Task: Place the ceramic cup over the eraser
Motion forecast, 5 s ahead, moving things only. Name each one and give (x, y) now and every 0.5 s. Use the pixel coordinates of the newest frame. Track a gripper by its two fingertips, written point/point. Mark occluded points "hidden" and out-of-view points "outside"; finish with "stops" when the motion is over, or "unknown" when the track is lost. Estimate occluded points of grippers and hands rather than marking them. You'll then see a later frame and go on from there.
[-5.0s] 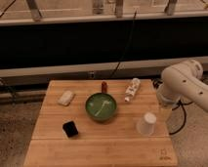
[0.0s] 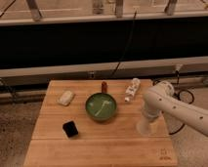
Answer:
white ceramic cup: (147, 124) (146, 124) (146, 124) (146, 124) (146, 124) (146, 124) (145, 124) (145, 124) (146, 123) (148, 121) (150, 118)
robot's right gripper: (151, 133)/(138, 113) (152, 132)/(140, 111) (152, 129)/(143, 113) (148, 124)/(146, 120) (148, 125)/(145, 119) (149, 125)/(144, 118) (149, 126)/(144, 117) (148, 124)/(144, 118) (147, 122)/(146, 120) (152, 118)/(151, 116) (152, 114)/(151, 113)

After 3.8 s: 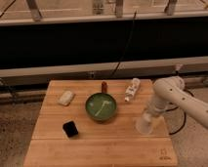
white ceramic cup: (145, 124) (147, 122) (149, 119) (145, 118) (137, 118) (129, 118) (121, 119) (113, 119) (105, 119) (97, 120) (89, 120)
robot's right gripper: (148, 124)/(144, 118) (150, 120)/(149, 119) (155, 116)/(154, 114) (146, 110)/(145, 109) (136, 106)/(135, 104) (125, 105)/(123, 104) (115, 104)/(114, 103) (107, 104)/(105, 103) (96, 106)/(95, 105) (82, 112)/(81, 112) (78, 115)/(76, 115)

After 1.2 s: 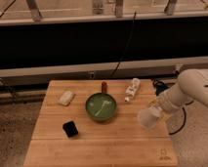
white ceramic cup: (150, 118) (142, 118) (134, 118) (126, 119) (118, 119) (110, 119) (102, 120) (94, 120) (86, 120) (78, 121) (71, 121)
robot's right gripper: (152, 114)/(151, 113) (144, 108)/(143, 107) (131, 105)/(130, 104) (122, 106)/(120, 105) (114, 104)/(113, 103) (102, 104)/(100, 104) (90, 108)/(88, 108) (81, 113)/(80, 113) (73, 118)/(71, 117) (71, 118)/(69, 118) (69, 118)/(67, 118)

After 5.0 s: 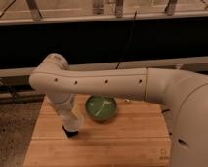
white ceramic cup: (71, 121) (71, 121) (71, 122) (71, 122) (71, 123) (71, 123) (72, 123) (72, 124) stops
robot's right gripper: (69, 118)/(67, 118) (67, 118)/(65, 118) (67, 119)/(66, 118) (67, 119)/(65, 119) (67, 120)/(66, 120) (70, 121)/(64, 120) (73, 122)/(63, 120) (74, 122)/(63, 119) (76, 122)/(63, 119) (80, 122)/(57, 118) (81, 123)/(57, 119)

